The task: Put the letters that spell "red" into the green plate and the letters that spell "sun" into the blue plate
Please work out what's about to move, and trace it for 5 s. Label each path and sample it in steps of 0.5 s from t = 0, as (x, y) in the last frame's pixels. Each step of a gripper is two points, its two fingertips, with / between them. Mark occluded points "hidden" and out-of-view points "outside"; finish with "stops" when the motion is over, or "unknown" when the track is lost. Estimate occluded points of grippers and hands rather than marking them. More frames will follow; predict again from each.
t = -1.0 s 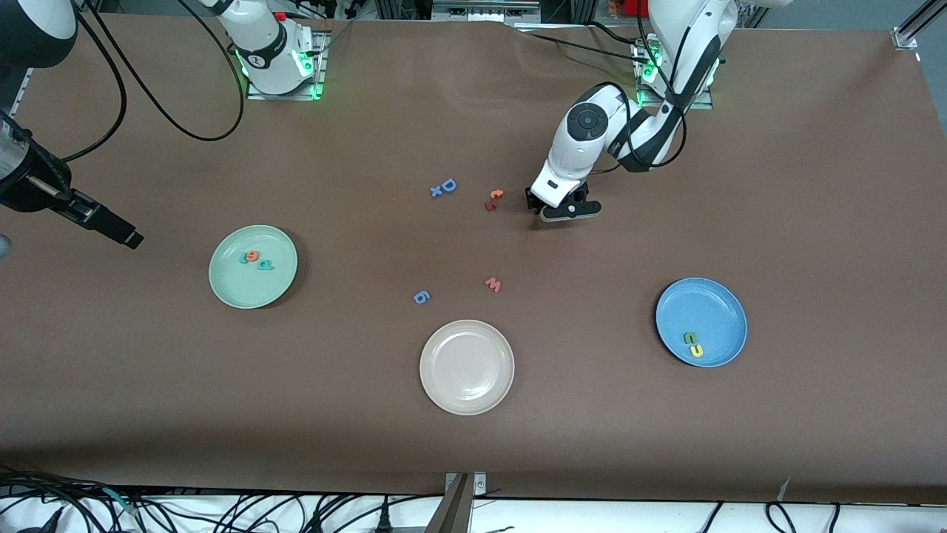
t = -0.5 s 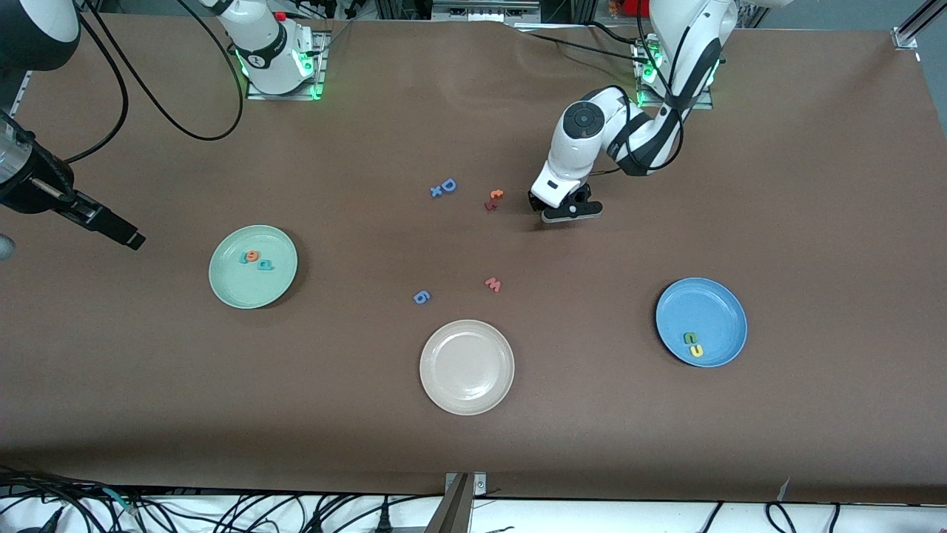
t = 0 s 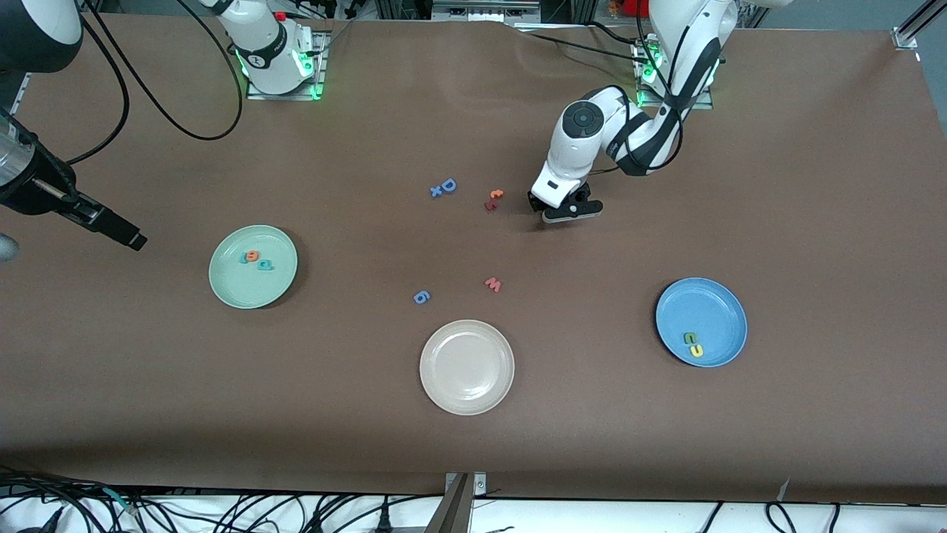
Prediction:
robot's left gripper: (543, 213)/(561, 210) (545, 212)/(558, 211) (547, 212)/(557, 211) (547, 212)/(556, 211) (549, 232)/(559, 230) (586, 274)/(597, 273) (665, 298)/(678, 299) (678, 305)/(690, 306) (693, 316)/(705, 317) (687, 320)/(726, 324) (688, 291)/(736, 292)

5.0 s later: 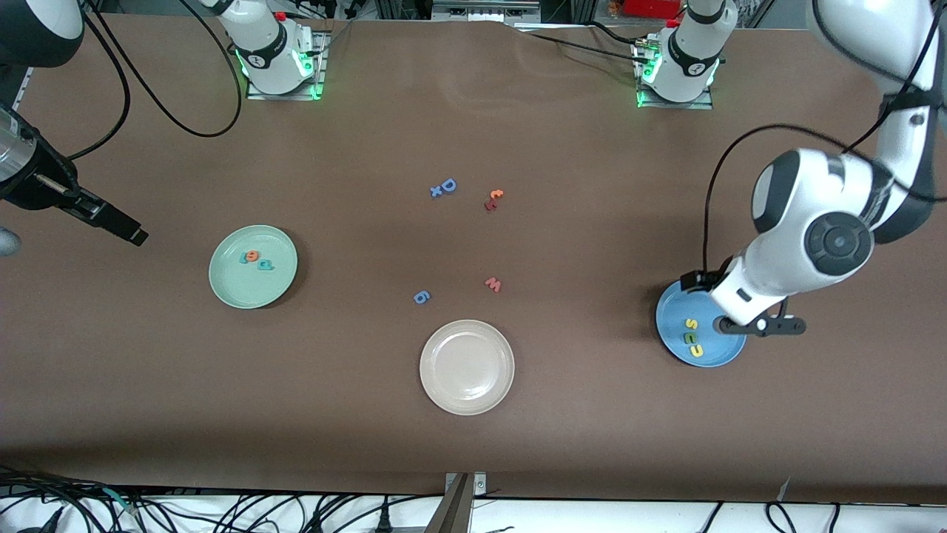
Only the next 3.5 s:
robot's left gripper: (689, 289)/(737, 290) (752, 236)/(808, 231) (834, 204)/(896, 200) (872, 175)/(941, 172) (849, 180)/(918, 180) (818, 190)/(881, 194) (802, 193)/(863, 198) (791, 197)/(851, 202)

